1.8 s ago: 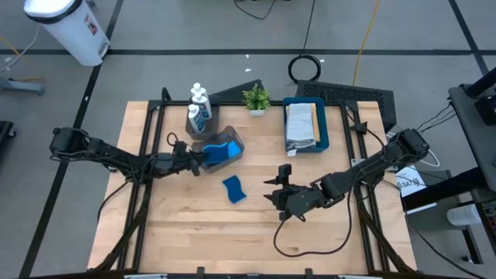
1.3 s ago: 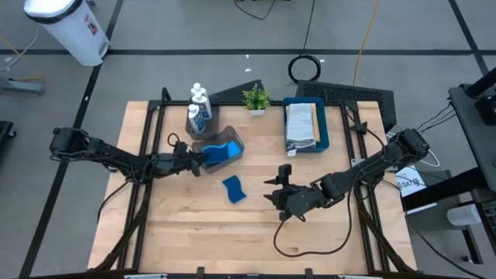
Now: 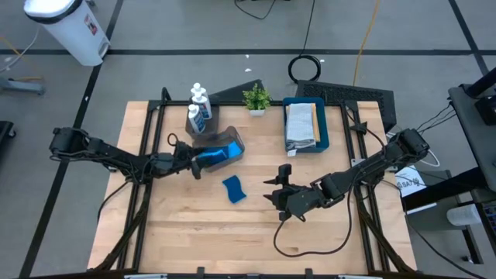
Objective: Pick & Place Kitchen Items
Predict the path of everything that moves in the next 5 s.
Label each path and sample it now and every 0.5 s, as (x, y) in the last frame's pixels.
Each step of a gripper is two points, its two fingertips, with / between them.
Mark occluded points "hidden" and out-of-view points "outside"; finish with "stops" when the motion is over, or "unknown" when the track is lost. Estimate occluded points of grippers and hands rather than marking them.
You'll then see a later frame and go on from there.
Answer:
robot's left gripper: (208, 149)/(213, 156) (208, 146)/(213, 155) (213, 157)/(215, 168) (217, 165)/(220, 176) (213, 159)/(218, 170) (212, 159)/(218, 167) (210, 153)/(217, 161) (215, 157)/(220, 165) (222, 171)/(224, 181) (234, 191)/(233, 204) (236, 198)/(235, 210)

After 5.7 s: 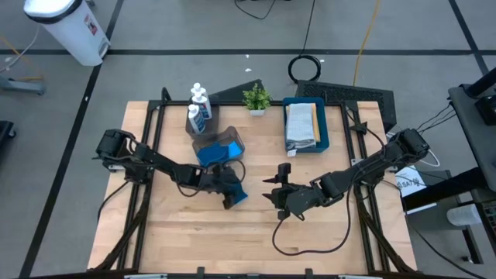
dark blue sponge: (235, 190) (235, 199) (234, 204) (233, 206) (233, 206) (234, 201) (238, 184) (240, 183) (241, 208) stops
robot's left gripper: (240, 181)/(243, 192) (234, 187)/(238, 197) (239, 203)/(237, 215) (232, 211)/(227, 223) (227, 218)/(223, 227) (230, 221)/(230, 221) (243, 186)/(243, 188) (235, 179)/(236, 182) (241, 206)/(241, 207) (232, 196)/(235, 204) (231, 197)/(234, 207)

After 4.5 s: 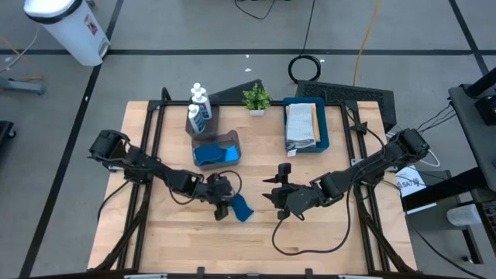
dark blue sponge: (241, 208) (242, 208) (242, 206) (242, 204) (244, 199) (243, 188) (237, 174) (227, 158) (217, 144) (210, 141) (215, 147)
robot's left gripper: (232, 196)/(235, 204) (231, 197)/(234, 207) (231, 198)/(233, 204) (233, 201)/(233, 201) (236, 195)/(236, 196) (236, 185)/(236, 185) (229, 172)/(229, 172) (221, 156)/(221, 156) (209, 142)/(210, 143) (203, 141)/(204, 142) (210, 149)/(210, 149)

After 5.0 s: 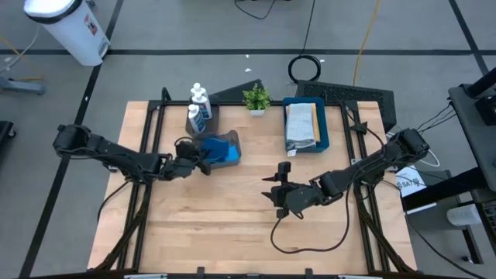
robot's left gripper: (210, 149)/(210, 149) (212, 153)/(212, 153) (211, 153)/(212, 154) (210, 152)/(213, 154) (209, 149)/(215, 155) (211, 155)/(214, 163) (206, 166)/(205, 176) (198, 160)/(199, 171) (199, 159)/(200, 171) (198, 161)/(196, 173) (190, 159)/(189, 171)

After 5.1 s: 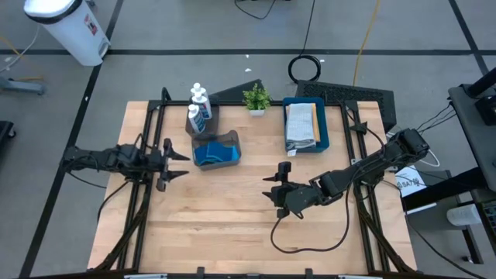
robot's right gripper: (263, 191)/(263, 180) (262, 191)/(263, 180) (264, 187)/(265, 175) (299, 163)/(302, 152) (305, 151)/(308, 142) (307, 149)/(310, 140) (313, 152)/(315, 142) stops

